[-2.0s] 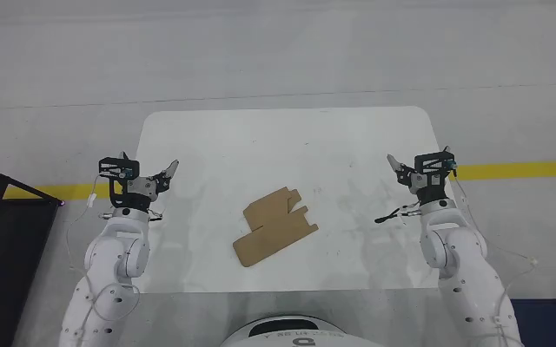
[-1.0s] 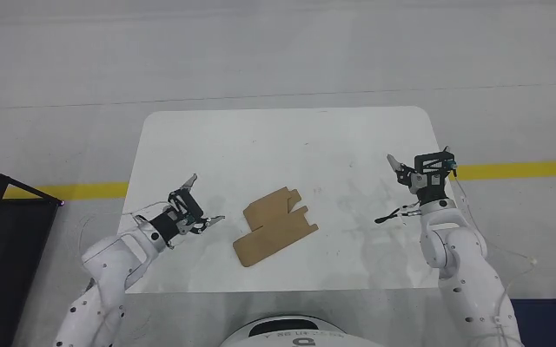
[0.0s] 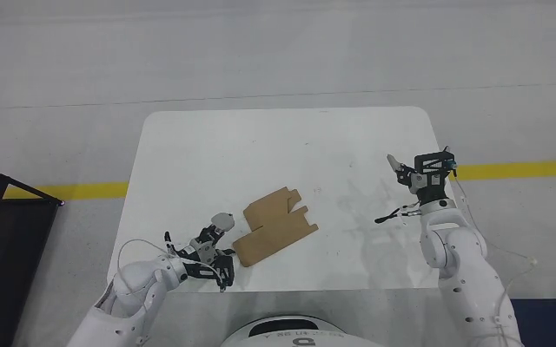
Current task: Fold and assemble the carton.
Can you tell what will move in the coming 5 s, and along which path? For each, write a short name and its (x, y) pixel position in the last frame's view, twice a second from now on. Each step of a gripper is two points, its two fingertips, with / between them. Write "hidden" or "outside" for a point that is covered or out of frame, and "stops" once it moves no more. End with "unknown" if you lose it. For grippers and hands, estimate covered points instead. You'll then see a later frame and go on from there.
brown cardboard carton: (274, 227) (280, 219) (287, 212) (287, 207) (288, 207) (290, 199) (293, 191) (292, 188) (289, 184) (287, 180) (288, 167)
robot's left gripper: (230, 214)/(234, 253) (246, 225)/(244, 255) (249, 223)/(248, 236) (243, 211)/(240, 224) (246, 207)/(242, 220) (264, 217)/(261, 225) (258, 197)/(259, 198) (256, 186)/(256, 187) (253, 165)/(253, 165) (259, 167)/(259, 167) (258, 168)/(258, 169)
robot's right gripper: (387, 156)/(443, 147) (387, 156)/(443, 147) (387, 156)/(444, 147) (387, 156)/(443, 147) (387, 156)/(443, 147) (387, 156)/(443, 147) (387, 156)/(443, 147) (387, 156)/(443, 147) (323, 202)/(357, 150) (297, 208)/(316, 161) (298, 180)/(298, 179)

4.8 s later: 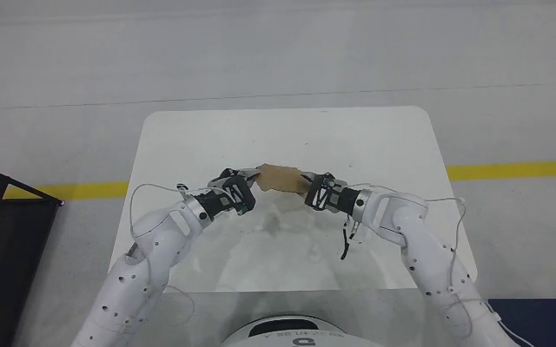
brown cardboard carton: (286, 179) (290, 148) (305, 113) (314, 92) (314, 92) (316, 93) (321, 97) (314, 108) (334, 108) (435, 56) (414, 66)
robot's left gripper: (259, 169)/(259, 170) (199, 158)/(220, 185) (149, 159)/(192, 205) stops
robot's right gripper: (294, 193)/(303, 170) (302, 154)/(302, 154) (325, 107)/(325, 107) (325, 107)/(325, 107) (325, 107)/(325, 107) (335, 101)/(335, 100) (335, 115)/(335, 115) (335, 116)/(335, 115) (357, 126)/(356, 127) (410, 76)/(410, 77) (406, 76)/(405, 77)

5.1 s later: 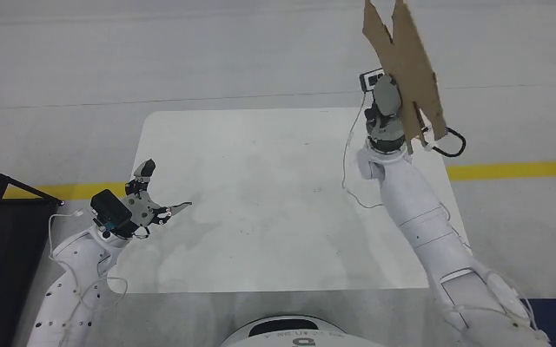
brown cardboard carton: (407, 69) (339, 78) (342, 90) (322, 126) (312, 148) (299, 158) (295, 162) (295, 164) (287, 165) (277, 169) (270, 160)
robot's left gripper: (149, 159)/(192, 205) (149, 159)/(192, 205) (149, 159)/(192, 205) (150, 142)/(189, 204) (226, 114)/(239, 186) (252, 132)/(256, 186) (268, 153)/(268, 182) (266, 169)/(266, 170) (262, 167)/(262, 168) (257, 156)/(257, 156) (251, 145)/(251, 146)
robot's right gripper: (399, 79)/(397, 79) (350, 94)/(350, 94) (351, 110)/(350, 110) (330, 138)/(330, 137) (323, 159)/(323, 158) (310, 169)/(310, 168) (307, 171)/(307, 171) (307, 168)/(307, 167) (303, 197)/(320, 146) (287, 228)/(292, 167) (276, 237)/(275, 175)

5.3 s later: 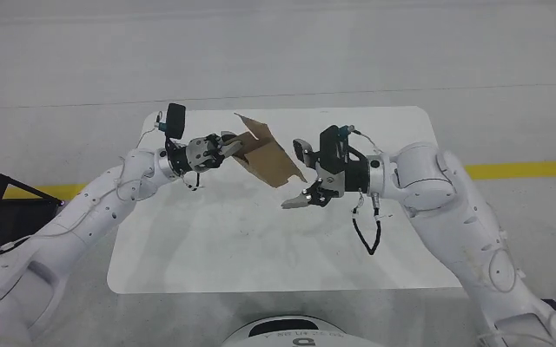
brown cardboard carton: (266, 154) (261, 158) (255, 159) (250, 157) (250, 155) (255, 149) (257, 147) (259, 146) (261, 147) (263, 147) (271, 138)
robot's left gripper: (244, 141)/(244, 142) (246, 147)/(246, 147) (244, 138)/(244, 139) (243, 138)/(243, 138) (247, 139)/(247, 139) (240, 133)/(240, 133) (246, 125)/(246, 126) (256, 126)/(256, 126) (258, 128)/(258, 129) (258, 128)/(258, 129) (269, 135)/(269, 136)
robot's right gripper: (283, 209)/(289, 148) (287, 152)/(324, 111) (267, 171)/(300, 125) (269, 168)/(303, 124) (263, 169)/(296, 124) (282, 149)/(321, 109) (315, 144)/(357, 107) (293, 167)/(326, 120) (291, 168)/(323, 120) (293, 164)/(326, 114) (303, 156)/(340, 105)

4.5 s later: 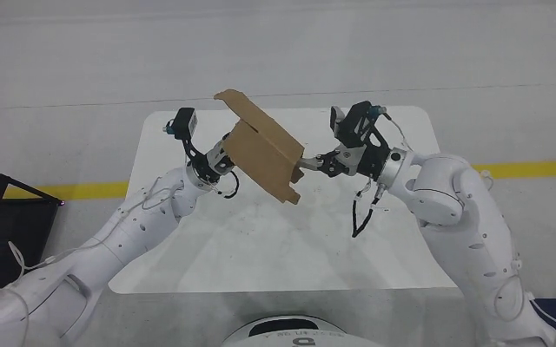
brown cardboard carton: (263, 147) (271, 138) (278, 129) (281, 133) (283, 137) (284, 139) (281, 138) (285, 139) (290, 143) stops
robot's left gripper: (258, 128)/(258, 129) (269, 135)/(269, 136) (275, 120)/(275, 120) (280, 123)/(280, 123) (284, 124)/(283, 124) (288, 130)/(287, 130) (291, 131)/(291, 131) (288, 128)/(287, 128) (291, 130)/(290, 130) (298, 136)/(298, 136) (300, 140)/(299, 140)
robot's right gripper: (293, 164)/(326, 114) (303, 156)/(340, 105) (334, 151)/(376, 104) (312, 164)/(348, 109) (292, 169)/(327, 113) (285, 167)/(320, 113) (283, 159)/(323, 111) (298, 169)/(331, 111) (287, 169)/(321, 112) (284, 165)/(314, 114) (283, 160)/(311, 115)

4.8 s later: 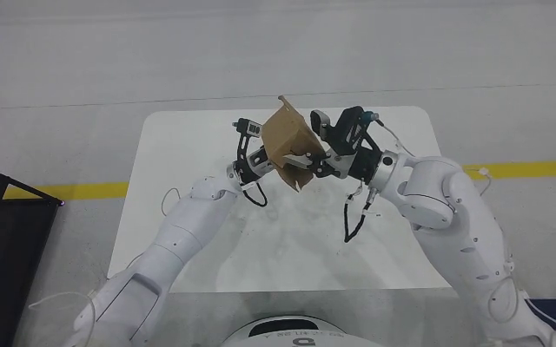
brown cardboard carton: (291, 144) (284, 140) (277, 135) (277, 135) (281, 138) (286, 140) (287, 140) (291, 140) (295, 140) stops
robot's left gripper: (299, 139)/(299, 138) (300, 140)/(300, 140) (290, 127)/(289, 127) (287, 129)/(286, 129) (295, 134)/(295, 134) (298, 135)/(297, 134) (296, 134)/(296, 134) (294, 133)/(294, 133) (303, 141)/(303, 140) stops
robot's right gripper: (283, 161)/(311, 115) (284, 156)/(312, 116) (291, 164)/(318, 112) (315, 164)/(345, 110) (296, 167)/(326, 114) (285, 160)/(321, 113) (297, 158)/(336, 101) (288, 198)/(301, 148) (275, 203)/(284, 159) (278, 178)/(289, 145) (293, 162)/(308, 129)

